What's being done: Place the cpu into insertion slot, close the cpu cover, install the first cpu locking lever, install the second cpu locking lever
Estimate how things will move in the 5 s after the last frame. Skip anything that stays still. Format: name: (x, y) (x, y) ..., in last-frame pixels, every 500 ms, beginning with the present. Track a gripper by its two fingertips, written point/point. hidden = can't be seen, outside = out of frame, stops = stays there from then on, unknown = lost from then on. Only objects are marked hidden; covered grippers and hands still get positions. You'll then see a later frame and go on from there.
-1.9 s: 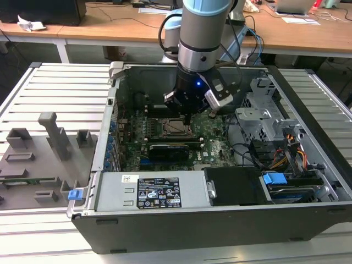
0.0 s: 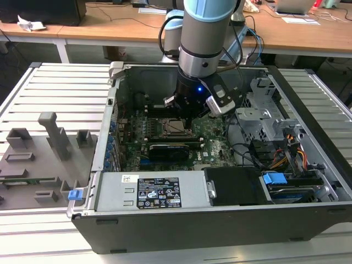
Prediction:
gripper: (187, 128)/(187, 128) (188, 130)/(187, 130) (188, 130)/(187, 130) (188, 130)/(187, 130) (186, 130)/(185, 130) (183, 129)/(183, 129) (182, 128)/(182, 128) (181, 129)/(181, 129) (176, 130)/(176, 130) (174, 132)/(174, 132) (174, 133)/(173, 133)

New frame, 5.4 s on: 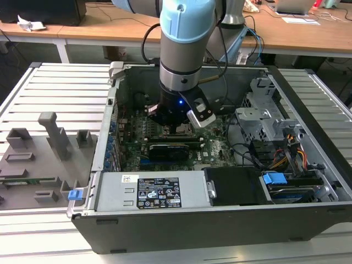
gripper: (173, 133)/(173, 133) (173, 133)/(172, 133) (170, 133)/(170, 133) (168, 135)/(168, 135) (168, 136)/(168, 136) (166, 136)/(166, 136) (166, 136)/(165, 136) (165, 137)/(165, 137) (164, 137)/(163, 137) stops

